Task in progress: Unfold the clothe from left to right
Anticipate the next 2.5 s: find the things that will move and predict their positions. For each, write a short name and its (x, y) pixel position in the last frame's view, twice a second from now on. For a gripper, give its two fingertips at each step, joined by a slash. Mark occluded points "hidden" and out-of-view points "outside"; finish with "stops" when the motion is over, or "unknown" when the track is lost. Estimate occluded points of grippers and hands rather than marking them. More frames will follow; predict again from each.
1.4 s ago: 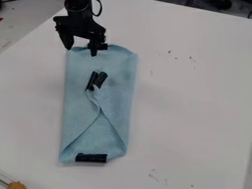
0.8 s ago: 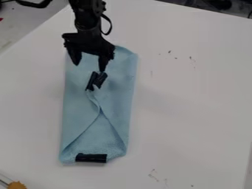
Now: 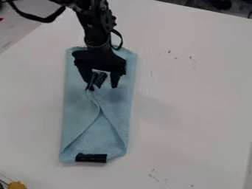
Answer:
light blue cloth with black taped corners: (98, 103) (98, 103) (98, 102) (104, 102) (111, 103) (119, 103)
black robot gripper: (88, 82)/(114, 88) (89, 87)/(111, 91) (93, 89)/(107, 92) (112, 89)/(120, 91) (139, 92)/(146, 94) (166, 95)/(172, 97)

